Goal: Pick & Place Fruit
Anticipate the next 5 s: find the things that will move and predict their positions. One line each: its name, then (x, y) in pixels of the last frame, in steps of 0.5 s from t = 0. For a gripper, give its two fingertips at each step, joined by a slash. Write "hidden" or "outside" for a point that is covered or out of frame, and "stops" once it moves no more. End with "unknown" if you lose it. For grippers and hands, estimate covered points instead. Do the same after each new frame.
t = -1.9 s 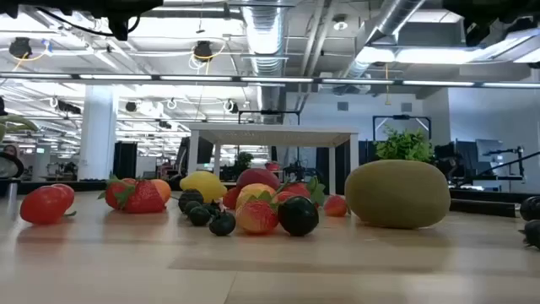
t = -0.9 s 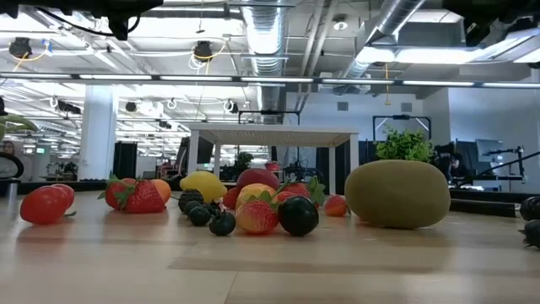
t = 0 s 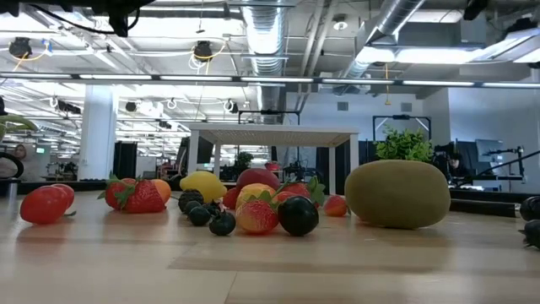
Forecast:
robot's left gripper: outside outside outside (209, 10)/outside (183, 60)/(178, 33) (117, 99)/(113, 79) (19, 96)/(13, 84) outside outside outside outside
robot's right gripper: outside outside (403, 4)/(403, 4) (400, 18)/(400, 18) (400, 19)/(400, 19) (400, 18)/(400, 18) (400, 19)/(400, 19) (399, 22)/(399, 22) (400, 22)/(400, 22) (399, 23)/(399, 23) (400, 28)/(400, 28)

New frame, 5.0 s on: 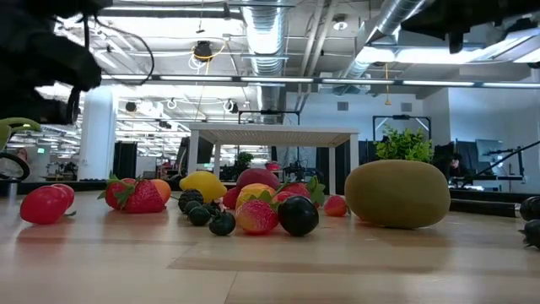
green bowl with handles: (2, 135) (3, 129) (19, 99) (150, 24) (224, 0) (246, 0) (267, 33) (258, 71) (241, 96) (230, 105) (237, 106)
robot's left gripper: outside outside outside (170, 73)/(170, 73) (234, 3)/(234, 3) (250, 6)/(250, 6) (254, 59)/(254, 59) (232, 92)/(232, 92) (212, 107)/(212, 107) (201, 111)/(201, 111) (208, 109)/(215, 105)
robot's right gripper: (400, 28)/(400, 28) (400, 31)/(400, 31) (400, 32)/(400, 32) (400, 32)/(400, 32) (400, 32)/(400, 32) (400, 32)/(400, 32) (395, 38)/(395, 38) (388, 48)/(388, 48) stops

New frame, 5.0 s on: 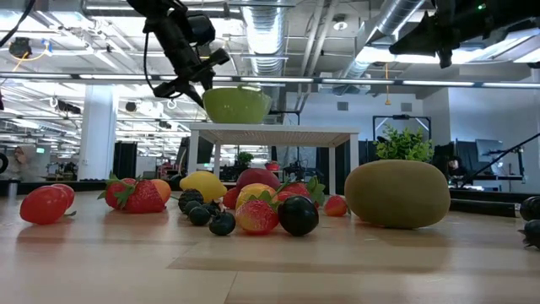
green bowl with handles: (237, 106) (242, 106) (248, 106) (249, 106) (249, 106) (250, 106) (250, 106) (257, 106) (270, 106) (278, 107) (283, 107)
robot's left gripper: (208, 109)/(215, 105) (217, 99)/(227, 90) (209, 44)/(212, 36) (200, 76)/(201, 69) (194, 95)/(194, 91) (201, 111)/(201, 108) (209, 121)/(210, 121) (224, 115)/(225, 115) (238, 119)/(240, 118) (246, 113)/(248, 113) (247, 111)/(249, 111)
robot's right gripper: (389, 52)/(389, 52) (389, 53)/(389, 53) (389, 52)/(389, 52) (392, 59)/(392, 59) (388, 55)/(388, 55) (381, 62)/(381, 62) (380, 60)/(380, 60) (376, 68)/(376, 68) (371, 70)/(371, 70) stops

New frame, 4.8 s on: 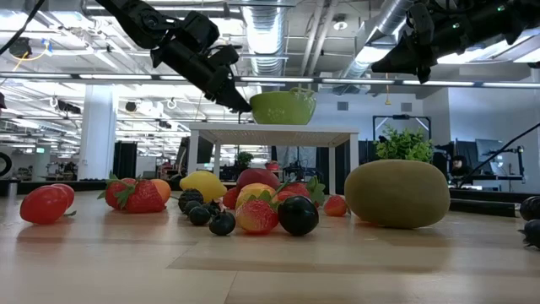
robot's left gripper: (248, 110)/(250, 110) (230, 89)/(232, 88) (213, 40)/(216, 32) (214, 23)/(216, 13) (214, 25)/(215, 15) (213, 26)/(215, 16) (214, 25)/(216, 15) (214, 23)/(216, 13) (215, 21)/(217, 11) (216, 18)/(218, 8) (217, 17)/(219, 7)
robot's right gripper: (371, 70)/(371, 70) (370, 69)/(370, 69) (341, 91)/(341, 91) (318, 108)/(318, 108) (322, 102)/(322, 102) (349, 72)/(349, 72) (376, 112)/(371, 115) (384, 169)/(367, 171) (380, 198)/(360, 197) (380, 211)/(364, 209) (381, 210)/(372, 209)

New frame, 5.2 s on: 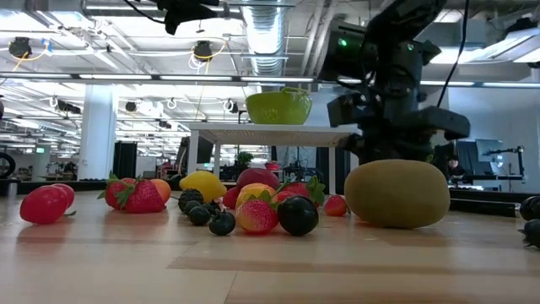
small dark berry: hidden (344, 131) (314, 76) (286, 61) (280, 86) hidden hidden hidden hidden hidden hidden
robot's left gripper: (217, 17)/(219, 6) (217, 15)/(219, 4) (218, 13)/(220, 2) (218, 12)/(220, 1) (219, 11)/(220, 0) (219, 11)/(220, 0) (219, 9)/outside (219, 7)/outside stops
robot's right gripper: (385, 203)/(374, 202) (362, 168)/(354, 168) (295, 52)/(294, 55) (280, 62)/(283, 65) (277, 94)/(280, 97) (276, 100)/(279, 103) (273, 109)/(276, 111) (270, 109)/(276, 115) (271, 83)/(276, 89) (305, 83)/(305, 85) (331, 64)/(331, 64)

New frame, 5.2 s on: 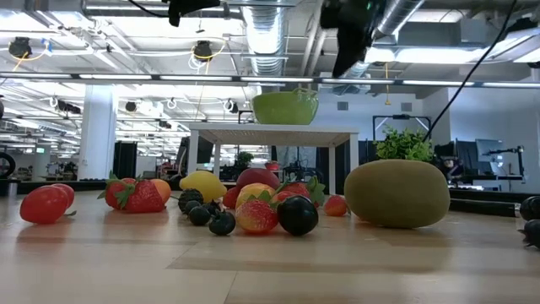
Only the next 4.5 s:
robot's right gripper: (333, 82)/(333, 82) (326, 112)/(326, 112) (325, 111)/(325, 111) (357, 62)/(357, 62) (422, 2)/(422, 2) (489, 64)/(479, 72) outside/(538, 153) (529, 200)/outside (536, 227)/outside outside

